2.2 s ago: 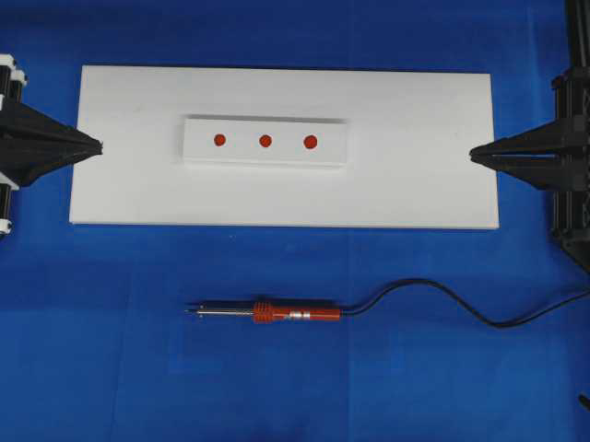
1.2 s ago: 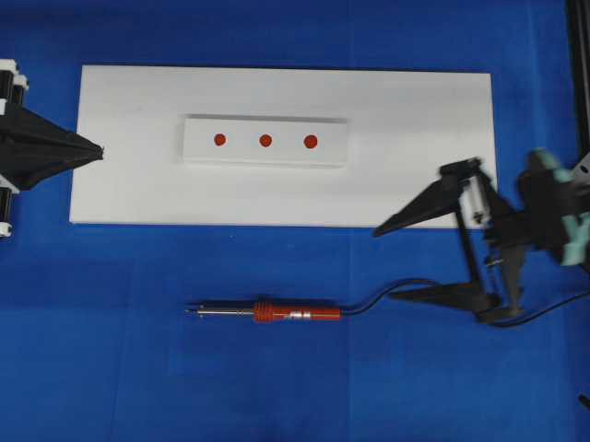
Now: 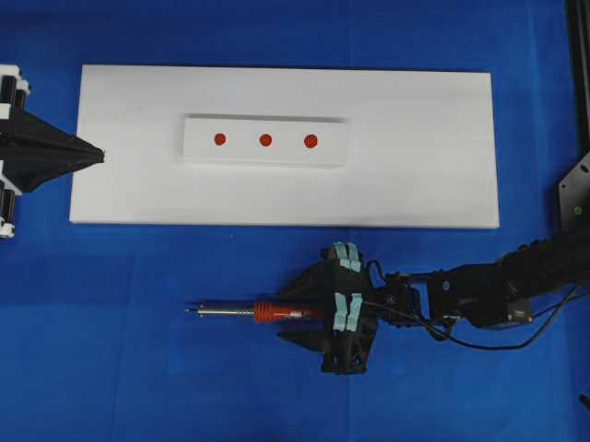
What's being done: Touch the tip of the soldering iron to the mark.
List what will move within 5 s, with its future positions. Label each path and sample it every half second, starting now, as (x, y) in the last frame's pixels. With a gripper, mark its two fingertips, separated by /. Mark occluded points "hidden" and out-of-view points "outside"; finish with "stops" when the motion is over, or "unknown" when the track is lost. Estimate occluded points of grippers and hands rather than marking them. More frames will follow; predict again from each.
red-handled soldering iron: (265, 313) (265, 315) (275, 315) (282, 283) (278, 189) (278, 121) (290, 122) (303, 122) (303, 123) (301, 127) (296, 130)
robot's right gripper: (284, 340)/(287, 304) (284, 324)/(285, 316) (295, 320)/(295, 311) (308, 307)/(307, 298) (302, 195)/(302, 186) (298, 124)/(298, 116) (319, 126)/(319, 118) (327, 128)/(328, 119) (327, 127)/(328, 119) (325, 133)/(325, 125) (314, 139)/(315, 131)

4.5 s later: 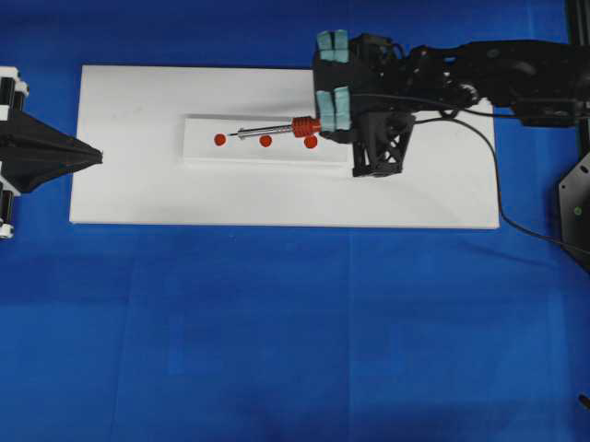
red-handled soldering iron: (301, 127) (296, 130) (292, 132) (290, 134) (290, 134) (290, 132) (292, 112) (309, 110) (341, 112) (348, 112) (348, 113)
robot's right gripper: (325, 133)/(325, 125) (314, 139)/(315, 131) (314, 139)/(314, 131) (314, 139)/(314, 131) (313, 138)/(314, 131) (313, 138)/(314, 130) (316, 114)/(316, 105) (325, 115)/(326, 106) (373, 119)/(373, 111) stops

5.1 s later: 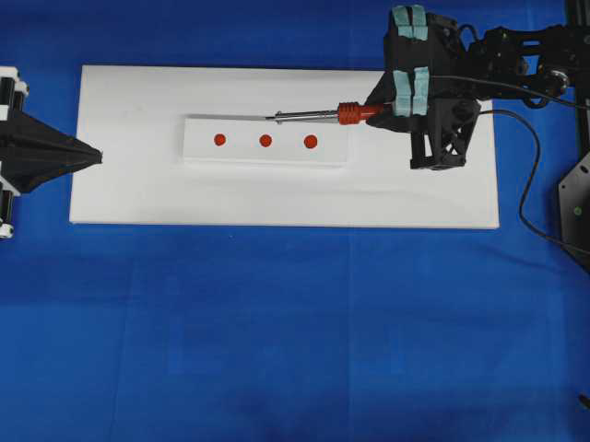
red-handled soldering iron: (348, 113) (340, 126) (334, 136) (334, 137) (334, 136) (335, 135) (337, 135) (340, 109) (354, 110) (385, 113) (392, 113)
robot's right gripper: (373, 121)/(373, 113) (366, 134)/(366, 127) (357, 143)/(358, 136) (358, 143)/(358, 135) (358, 142)/(359, 134) (358, 142)/(358, 134) (360, 142)/(360, 134) (365, 112)/(365, 103) (373, 116)/(373, 107) (414, 121)/(415, 113) (416, 122)/(417, 113)

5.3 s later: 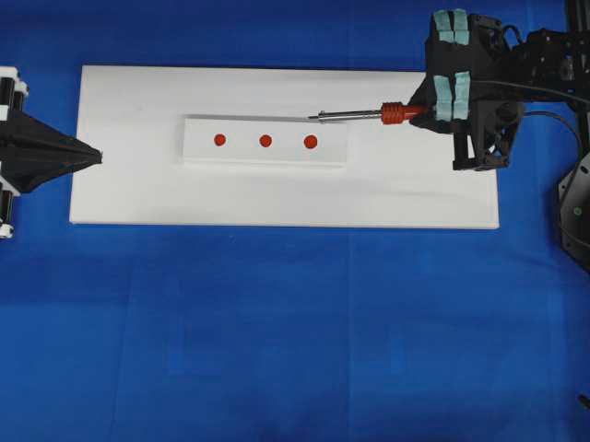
red-handled soldering iron: (392, 113) (389, 122) (385, 139) (383, 140) (383, 140) (383, 140) (383, 136) (387, 119) (388, 122) (366, 182) (344, 242)
robot's right gripper: (416, 121)/(416, 113) (414, 130)/(414, 122) (408, 146)/(409, 138) (406, 148)/(407, 141) (406, 148)/(406, 140) (406, 148)/(406, 141) (406, 148)/(406, 141) (411, 122)/(412, 114) (418, 136)/(419, 128) (427, 236)/(426, 227) (414, 264)/(414, 255)

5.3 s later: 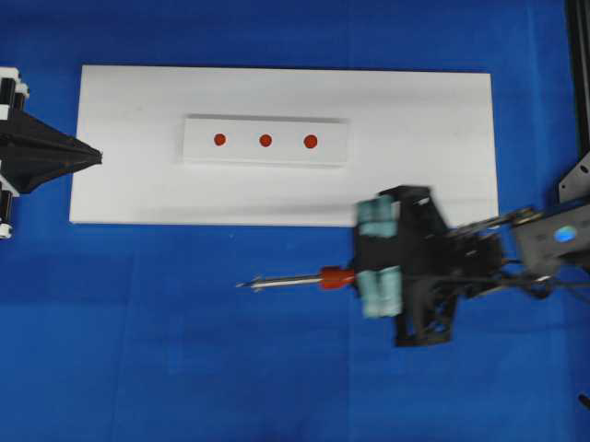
red-handled soldering iron: (331, 278) (296, 281) (268, 284) (266, 287) stops
robot's right gripper: (361, 280)/(361, 271) (295, 283)/(296, 274) (295, 285)/(295, 276) (290, 284)/(290, 277) (286, 294)/(286, 287) (286, 318)/(287, 272) (292, 306)/(294, 248) (301, 284)/(304, 222) (295, 175)/(308, 117) (347, 157)/(362, 95) (466, 151)/(481, 86)

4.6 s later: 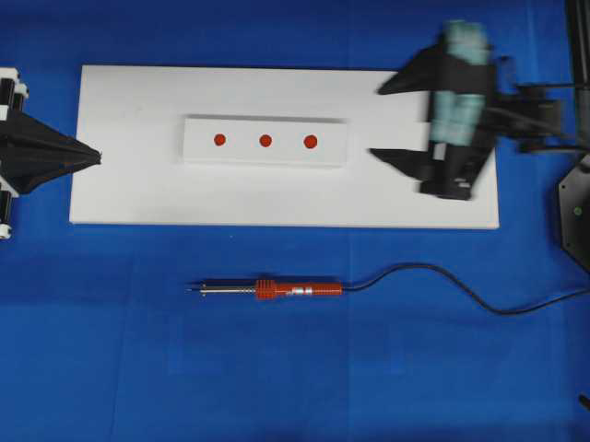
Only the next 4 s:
robot's right gripper: (371, 153)/(387, 90) (481, 156)/(494, 92) (494, 178)/(501, 121) stops

